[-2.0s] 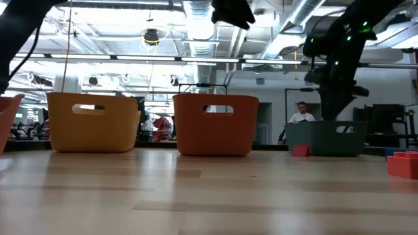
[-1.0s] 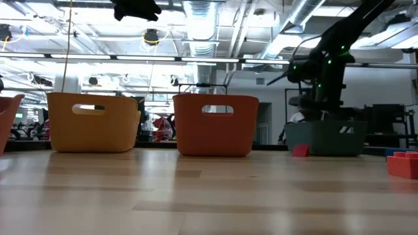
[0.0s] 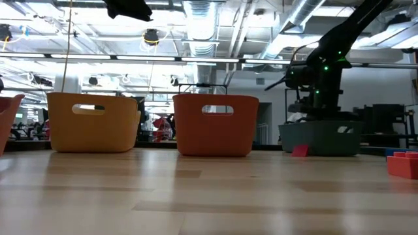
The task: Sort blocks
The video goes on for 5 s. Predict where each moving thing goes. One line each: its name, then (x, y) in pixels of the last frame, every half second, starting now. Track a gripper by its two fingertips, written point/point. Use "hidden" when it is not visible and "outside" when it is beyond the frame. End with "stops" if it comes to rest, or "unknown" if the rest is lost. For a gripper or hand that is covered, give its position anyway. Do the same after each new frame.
yellow basket: (93, 123) (93, 123) (93, 123) (93, 123) (93, 123) (93, 123) (93, 123) (92, 123) (87, 122) (78, 122) (78, 122)
blue block: hidden hidden hidden hidden (242, 4) (235, 6) (199, 22) (149, 42) hidden hidden hidden
robot's left gripper: (150, 19)/(152, 14) (151, 20)/(153, 15) (199, 19)/(200, 6) (233, 23)/(235, 1) (236, 20)/outside (236, 17)/(237, 10) (219, 21)/(221, 12) (103, 74)/(106, 71) (45, 110)/(43, 109) (68, 92)/(65, 94) (134, 64)/(135, 61)
robot's right gripper: (317, 147)/(323, 148) (321, 133)/(326, 134) (279, 61)/(281, 64) (249, 3)/(250, 8) outside/(238, 1) outside/(234, 5) outside/(243, 14) (263, 20)/(267, 35) (259, 20)/(263, 36) (272, 34)/(277, 50) (341, 94)/(359, 104)

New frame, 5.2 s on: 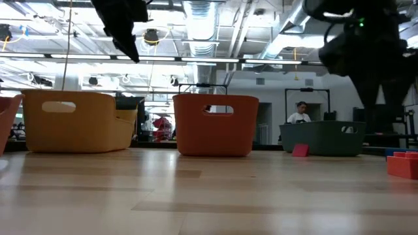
blue block: (402, 155) (393, 148) (384, 141) (375, 134) (285, 64) (211, 8) (200, 5) (160, 30) (132, 49) hidden hidden
robot's left gripper: (138, 61)/(137, 57) (137, 61)/(135, 56) (138, 61)/(138, 55) (140, 59)/(140, 51) (185, 22)/(184, 9) (202, 34)/(203, 11) (210, 15)/outside (198, 19)/(198, 10) (105, 80)/(109, 77) (82, 106)/(88, 104) (120, 67)/(127, 60)
robot's right gripper: (371, 108)/(395, 112) (398, 143)/outside (404, 167)/outside (350, 137)/(359, 140) (234, 20)/(237, 31) outside/(206, 2) outside outside/(205, 7) (232, 19)/(236, 35) (252, 31)/(258, 46) (354, 67)/(358, 82)

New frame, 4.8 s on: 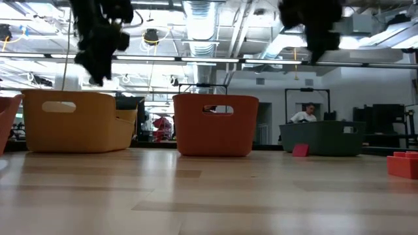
green block: hidden hidden hidden hidden hidden hidden hidden hidden (318, 99) (295, 83) (257, 56)
robot's left gripper: (101, 86)/(108, 81) (133, 50)/(139, 41) (135, 49)/(139, 39) (132, 50)/(136, 40) (131, 51)/(135, 40) (131, 50)/(135, 39) (131, 50)/(135, 39) (131, 50)/(135, 39) (135, 46)/(138, 33) (166, 15)/(160, 3) outside
robot's right gripper: (304, 49)/(309, 64) (416, 90)/outside outside outside outside outside outside outside (385, 138)/(389, 140) (248, 43)/(252, 55) (244, 53)/(249, 64)

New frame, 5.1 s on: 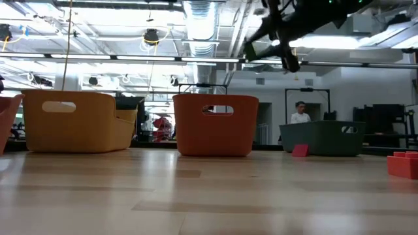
robot's right gripper: (243, 47)/(248, 58) outside/(222, 7) outside outside outside outside (252, 25)/(257, 43) (269, 24)/(274, 41) (292, 29)/(291, 45) (317, 36)/(315, 55) (363, 93)/(362, 103)

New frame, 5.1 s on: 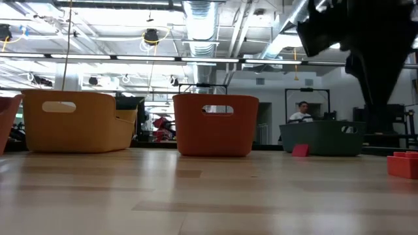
red block: (405, 165) (405, 165) (405, 165) (405, 165) (379, 160) (348, 156) (341, 157) (340, 157) (318, 142) (295, 114) (299, 90)
robot's right gripper: (377, 104)/(373, 112) (407, 130)/(394, 136) (416, 147)/(390, 146) (412, 150)/(384, 150) (388, 161)/(375, 153) (332, 122)/(335, 123) (348, 150)/(354, 150) (345, 172)/(352, 169) (335, 165)/(338, 164) (296, 115)/(300, 122) (293, 90)/(300, 95)

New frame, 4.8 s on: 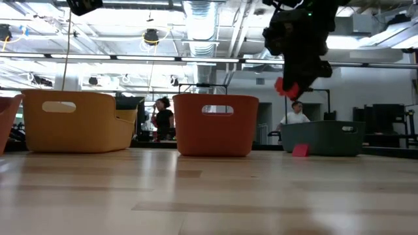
red block: (287, 88) (318, 93) hidden hidden hidden hidden hidden hidden hidden hidden hidden
robot's right gripper: (286, 91)/(292, 98) (314, 96)/(322, 99) (323, 111)/(331, 113) (319, 96)/(329, 100) (370, 90)/(375, 99) outside outside (380, 152)/(390, 153) (357, 133)/(383, 136) (351, 140)/(387, 144) (341, 166)/(382, 168)

